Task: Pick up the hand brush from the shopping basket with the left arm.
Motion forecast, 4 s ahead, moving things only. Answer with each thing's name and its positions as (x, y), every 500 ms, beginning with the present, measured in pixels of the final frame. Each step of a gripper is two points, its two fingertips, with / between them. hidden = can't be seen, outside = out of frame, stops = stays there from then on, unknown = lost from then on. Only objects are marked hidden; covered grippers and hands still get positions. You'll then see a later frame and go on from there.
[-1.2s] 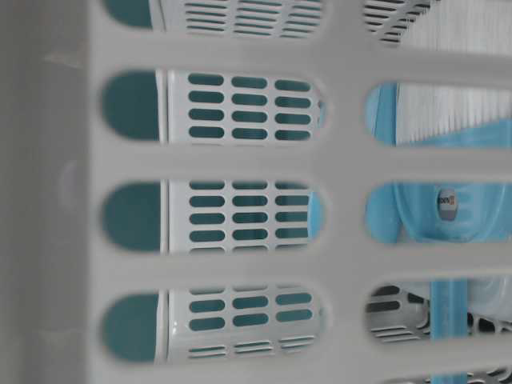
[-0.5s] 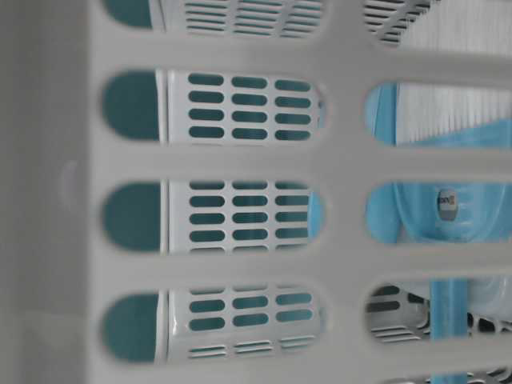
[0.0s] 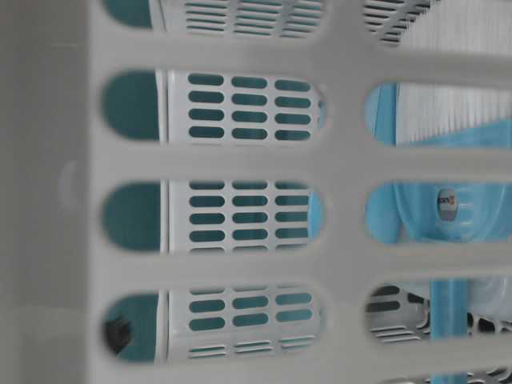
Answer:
blue hand brush: (450, 180) (450, 180) (450, 180) (439, 179) (421, 177) (402, 175) (229, 164) hidden hidden
black robot gripper: (130, 328)/(132, 376) (256, 328)/(284, 376) (382, 328)/(437, 376) (422, 329)/(473, 371) (429, 328)/(458, 363) (435, 327)/(443, 355) (284, 299)/(287, 320) outside outside

